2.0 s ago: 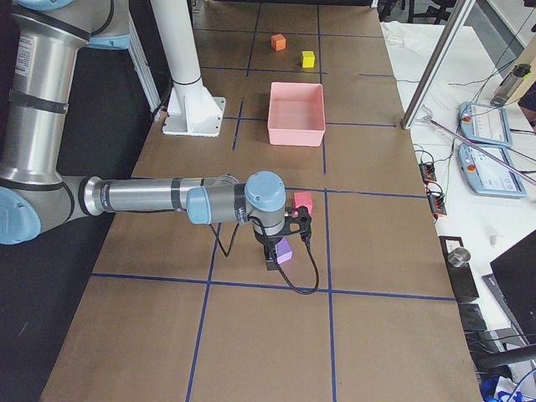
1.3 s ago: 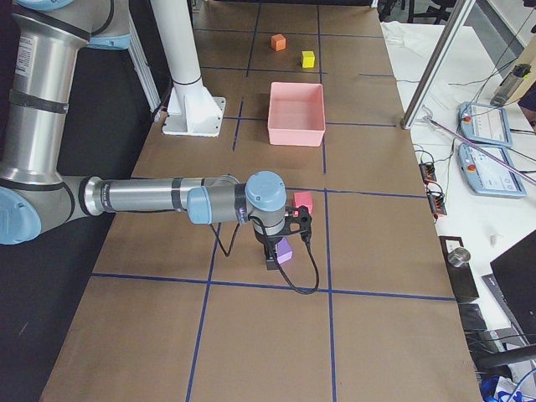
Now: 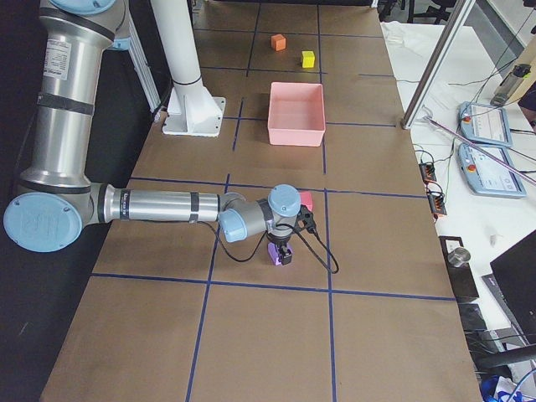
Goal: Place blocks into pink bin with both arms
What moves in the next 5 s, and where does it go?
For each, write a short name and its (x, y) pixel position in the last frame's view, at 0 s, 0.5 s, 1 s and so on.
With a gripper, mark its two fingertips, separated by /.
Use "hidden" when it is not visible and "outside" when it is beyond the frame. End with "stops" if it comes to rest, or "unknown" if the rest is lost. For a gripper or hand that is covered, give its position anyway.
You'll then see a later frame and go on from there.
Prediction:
purple block: (280, 253) (279, 253) (279, 252) (279, 226) (280, 187) (281, 162) hidden hidden hidden (279, 121) (279, 121)
robot's right gripper: (272, 235)/(282, 258) (277, 236)/(288, 258) (274, 239)/(285, 259) (277, 236)/(286, 249) (277, 191)/(284, 204) (276, 133)/(280, 145) (278, 97)/(281, 109) (278, 96)/(281, 113) (287, 99)/(288, 119) (301, 132)/(302, 153) (306, 168)/(309, 188)

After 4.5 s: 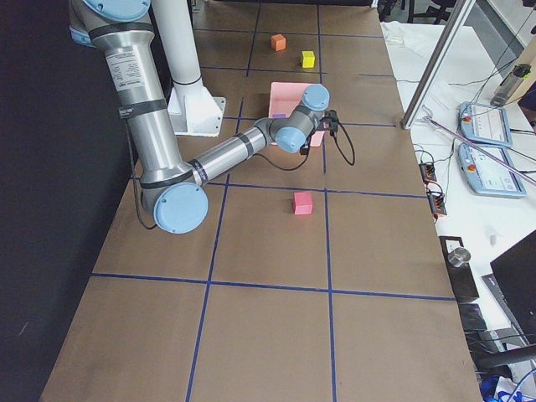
red block: (302, 203) (302, 203) (302, 203) (302, 203) (302, 203) (302, 203) (302, 203) (308, 165) (313, 126) (308, 126) (303, 125)
robot's right gripper: (301, 132)/(302, 153) (306, 168)/(309, 188) (304, 179)/(307, 199) (304, 181)/(307, 201) (302, 190)/(305, 209) (299, 195)/(303, 212) (298, 197)/(301, 210) (304, 171)/(307, 183) (308, 124)/(312, 135) (296, 105)/(299, 116) (298, 107)/(301, 118)

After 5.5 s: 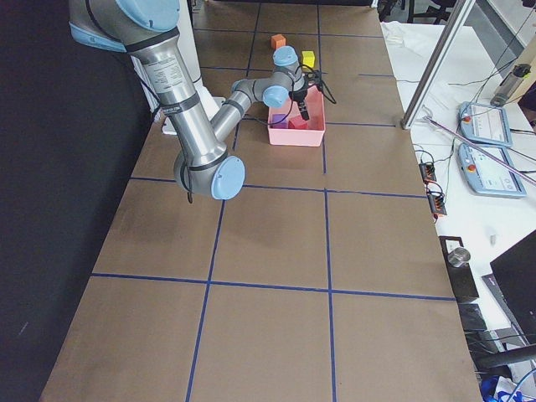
orange block: (278, 42) (278, 42) (278, 42) (278, 42) (278, 42) (278, 44) (280, 49) (290, 59) (289, 77) (289, 91) (290, 100)
robot's left gripper: outside outside/(286, 0) (284, 16)/(286, 22) (279, 25)/(283, 33) (275, 29)/(279, 37) (275, 35)/(277, 43) (280, 43)/(281, 47) (290, 57)/(293, 59) (288, 74)/(293, 76) (290, 68)/(297, 71) (297, 54)/(301, 59)
robot's right gripper: (304, 107)/(307, 120) (311, 126)/(315, 141) (313, 151)/(320, 168) (312, 156)/(320, 173) (312, 155)/(320, 173) (311, 156)/(320, 173) (311, 157)/(319, 174) stops

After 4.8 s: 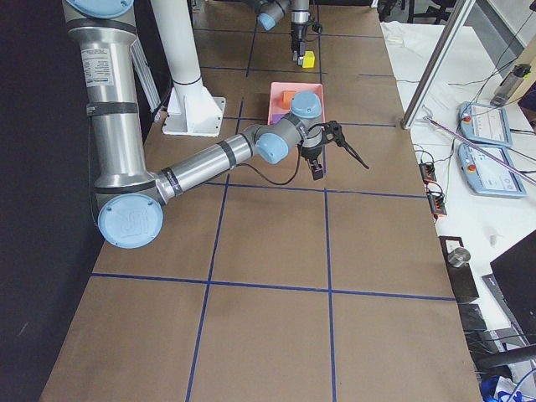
yellow block: (308, 59) (308, 59) (308, 59) (309, 60) (313, 63) (317, 65) (308, 76) (294, 92) (279, 107) stops
robot's left gripper: (295, 59)/(300, 63) (305, 46)/(307, 53) (311, 45)/(312, 53) (308, 49)/(310, 58) (305, 54)/(307, 63) (312, 61)/(313, 66) (304, 66)/(308, 68) (290, 80)/(294, 82) (290, 79)/(295, 82) (293, 55)/(296, 60) (295, 29)/(293, 36)
robot's right gripper: (308, 160)/(316, 178) (308, 158)/(316, 176) (307, 157)/(315, 176) (306, 159)/(314, 177) (306, 159)/(314, 178) (306, 159)/(314, 178) (306, 159)/(314, 178) (306, 159)/(314, 178) (305, 160)/(314, 178) (305, 168)/(313, 188) (303, 190)/(309, 214)

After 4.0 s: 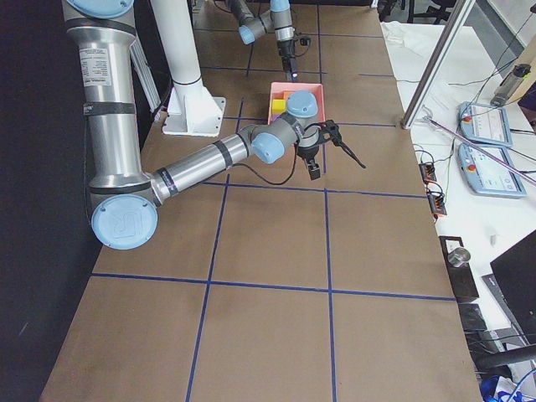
robot's left gripper: (290, 79)/(295, 82) (293, 55)/(296, 60) (295, 29)/(293, 36) outside/(290, 1) outside stops
robot's right gripper: (305, 160)/(314, 178) (305, 168)/(313, 188) (303, 190)/(309, 214) (288, 220)/(292, 247) (278, 231)/(278, 261) (266, 238)/(268, 268) (259, 242)/(260, 271) (256, 240)/(257, 269) (252, 240)/(252, 270) stops

